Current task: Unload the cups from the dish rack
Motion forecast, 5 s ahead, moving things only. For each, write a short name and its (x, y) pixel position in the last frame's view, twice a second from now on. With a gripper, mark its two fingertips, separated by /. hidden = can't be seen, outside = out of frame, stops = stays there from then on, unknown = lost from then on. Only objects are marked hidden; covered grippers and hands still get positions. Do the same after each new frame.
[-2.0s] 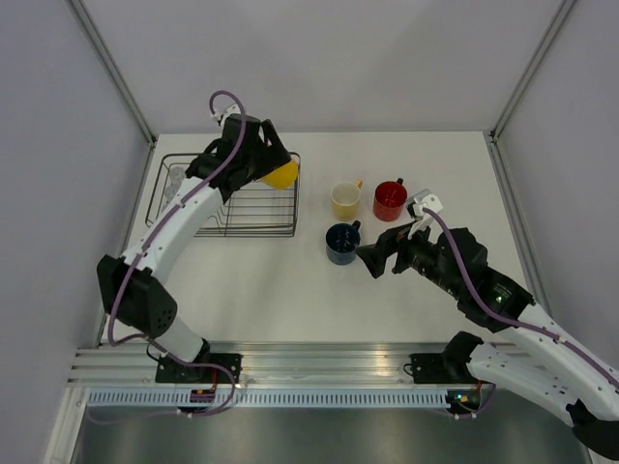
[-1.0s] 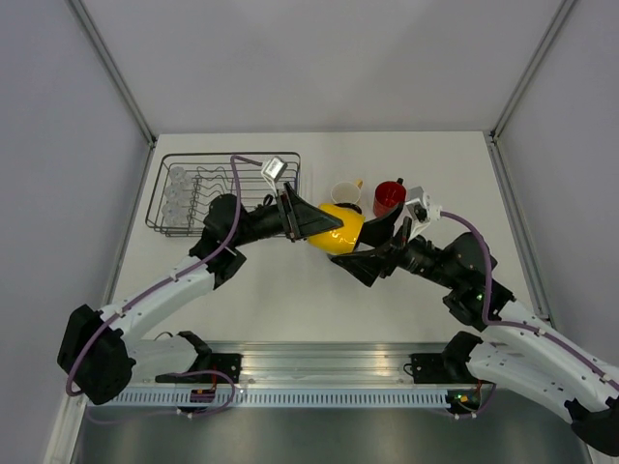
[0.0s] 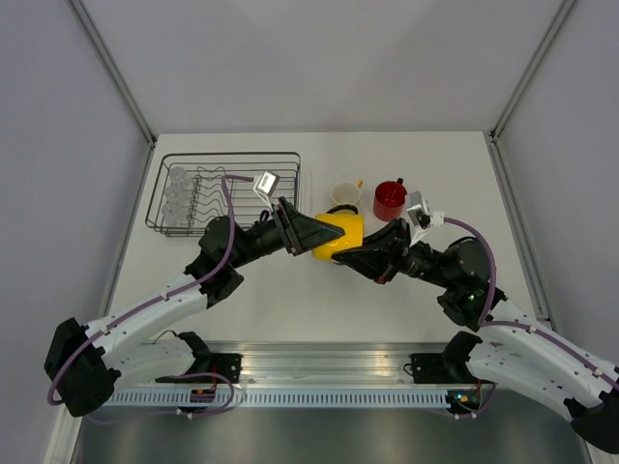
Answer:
yellow mug with black handle: (339, 235) (360, 239) (384, 241) hidden (391, 245) stops
robot's left gripper: (341, 229)/(342, 228) (301, 215)/(315, 208) (240, 225)/(267, 220) (201, 247)/(235, 250) (192, 257)/(227, 259) (189, 257)/(223, 258) (188, 253)/(224, 251) (175, 246)/(210, 234) (173, 206)/(204, 190) (162, 167)/(191, 156) (156, 172)/(182, 163)
robot's right gripper: (334, 250)/(334, 249) (355, 250)/(356, 249) (384, 244)/(385, 243) (384, 253)/(385, 252) (381, 253)/(382, 253) (376, 253)/(378, 251) (372, 239)/(387, 228) (380, 206)/(414, 197) (364, 225)/(391, 212) (358, 243)/(379, 227) (356, 246)/(377, 229)

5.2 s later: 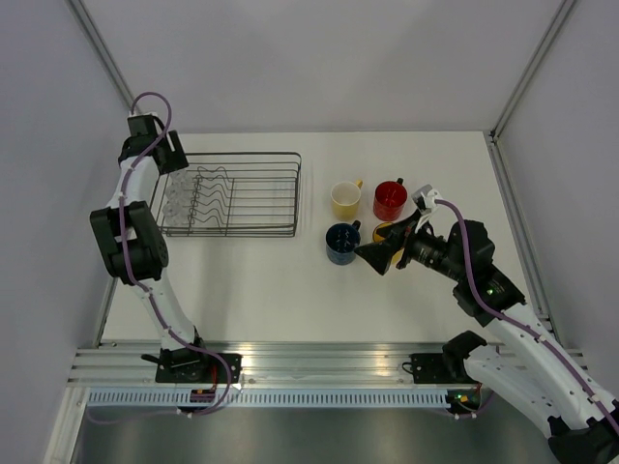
clear glass cup: (179, 178) (181, 178) (181, 178) (181, 178) (181, 178) (183, 177) (180, 165) (234, 164) (296, 186) (317, 219) (320, 235)
robot's left gripper: (159, 173)/(184, 165) (160, 172)/(185, 164) (167, 164)/(192, 158) (170, 176)/(193, 170) (173, 180)/(193, 175) (175, 179)/(191, 175) (168, 163)/(185, 158) (197, 142)/(215, 137) (284, 182)/(296, 179) (314, 218)/(317, 217) (316, 231)/(316, 230)
robot's right gripper: (356, 248)/(376, 231) (355, 250)/(374, 233) (355, 251)/(374, 234) (355, 253)/(373, 236) (354, 252)/(372, 235) (353, 253)/(371, 236) (354, 253)/(371, 236) (353, 253)/(372, 235) (356, 251)/(373, 237) (346, 254)/(351, 237) (332, 261)/(335, 245)

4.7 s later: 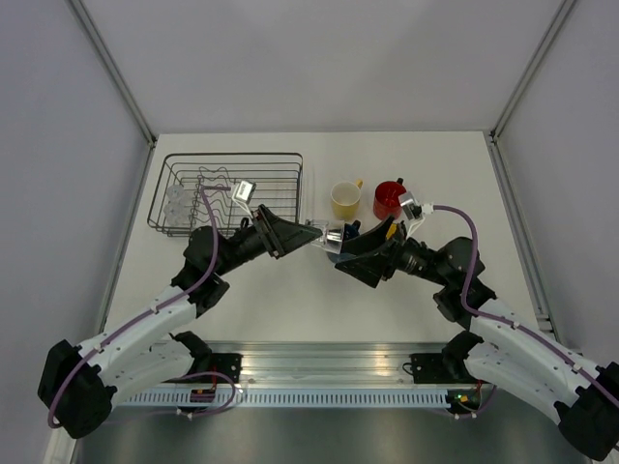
clear glass cup: (325, 235) (318, 235) (326, 238) (328, 238) (339, 242) (338, 256) hidden hidden (330, 288) stops
robot's left gripper: (320, 230)/(321, 230) (311, 230)/(312, 228) (322, 238)/(324, 236) (324, 237)/(325, 235) (288, 232)/(303, 223) (214, 233)/(251, 227) (161, 247)/(201, 237) (162, 249)/(202, 240) (164, 243)/(203, 232) (174, 224)/(209, 211) (161, 191)/(193, 177)
robot's right gripper: (336, 263)/(339, 245) (333, 265)/(336, 245) (333, 255)/(338, 234) (331, 247)/(331, 247) (343, 251)/(343, 251) (335, 262)/(335, 262) (328, 294)/(328, 294) (323, 298)/(324, 296) (311, 295)/(331, 273) (322, 262)/(353, 241) (339, 260)/(371, 242)

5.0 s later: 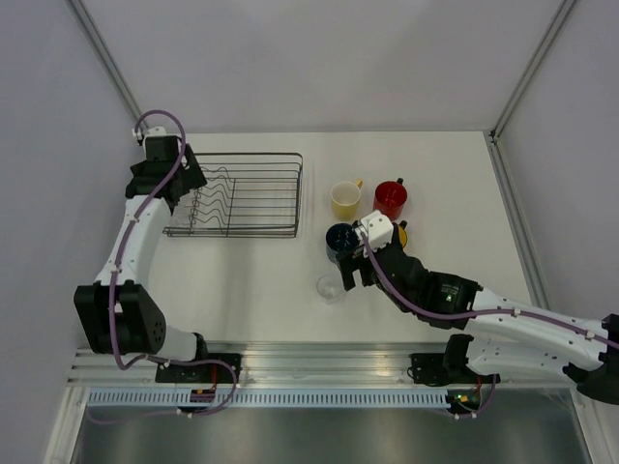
clear glass cup: (177, 195) (177, 195) (177, 195) (178, 195) (178, 191) (182, 175) (222, 164) (291, 203) (321, 236) (336, 253) (346, 254)
robot's left gripper: (163, 194)/(195, 180) (159, 183)/(189, 172) (159, 191)/(184, 182) (166, 198)/(186, 191) (169, 195)/(186, 190) (161, 171)/(178, 165) (212, 159)/(228, 154) (288, 200)/(297, 199) (324, 238)/(325, 240) (331, 252)/(330, 253) (325, 247)/(331, 245)
robot's right gripper: (338, 260)/(370, 242) (344, 262)/(376, 244) (343, 265)/(374, 246) (342, 267)/(372, 247) (340, 270)/(371, 249) (340, 270)/(371, 249) (350, 262)/(383, 245) (341, 265)/(371, 245) (332, 275)/(353, 251) (335, 267)/(335, 266) (341, 269)/(341, 269)

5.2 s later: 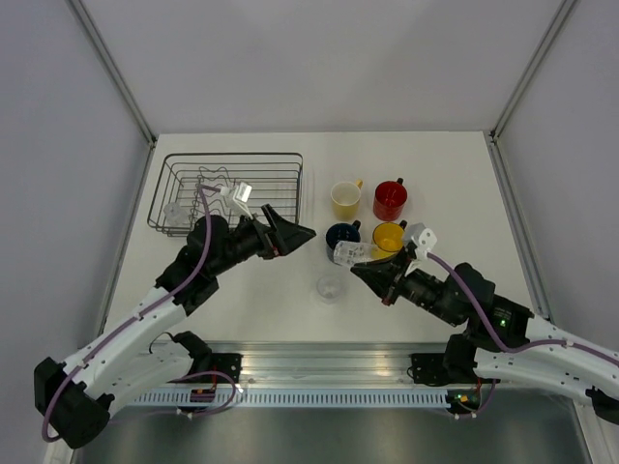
clear glass cup: (353, 254) (368, 267) hidden hidden hidden (365, 291) stops
robot's left gripper: (295, 235)/(314, 231) (232, 239)/(264, 236) (204, 252)/(239, 252) (205, 253)/(240, 254) (206, 254)/(241, 256) (202, 253)/(238, 252) (185, 244)/(219, 229) (162, 210)/(193, 193) (160, 211)/(189, 197) (163, 216)/(186, 204) (167, 217)/(184, 209)
robot's right gripper: (353, 266)/(353, 266) (364, 276)/(364, 276) (359, 297)/(359, 297) (358, 299)/(358, 299) (355, 298)/(360, 294) (349, 291)/(368, 276) (348, 271)/(374, 253) (350, 270)/(376, 251) (348, 275)/(373, 254) stops

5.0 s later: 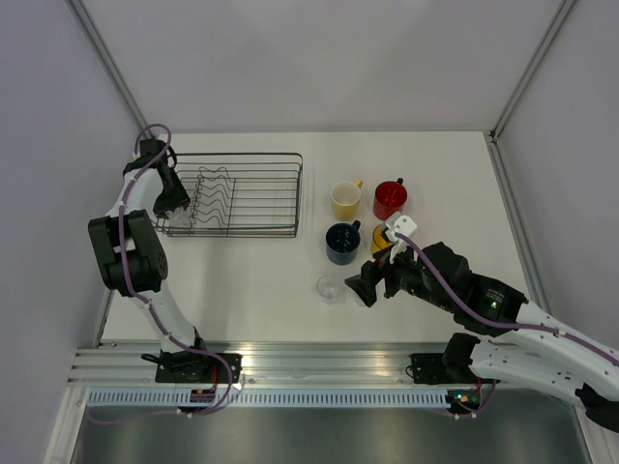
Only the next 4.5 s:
clear glass cup: (177, 214) (175, 208) (240, 197) (317, 192) (356, 237) (369, 250) (377, 252) (387, 254) hidden hidden
robot's left gripper: (168, 217)/(184, 210) (166, 212)/(182, 205) (193, 174)/(209, 167) (304, 185)/(311, 186) (350, 231)/(351, 234) (365, 245)/(364, 248) (371, 253)/(369, 255) (358, 255)/(366, 254) (266, 245)/(292, 243) (226, 254)/(260, 259)
robot's right gripper: (346, 279)/(372, 256) (347, 279)/(372, 255) (361, 260)/(392, 245) (376, 249)/(406, 239) (379, 268)/(392, 251) (369, 268)/(372, 263) (370, 265)/(370, 265) (379, 263)/(379, 263) (383, 264)/(383, 264) (389, 275)/(389, 275)

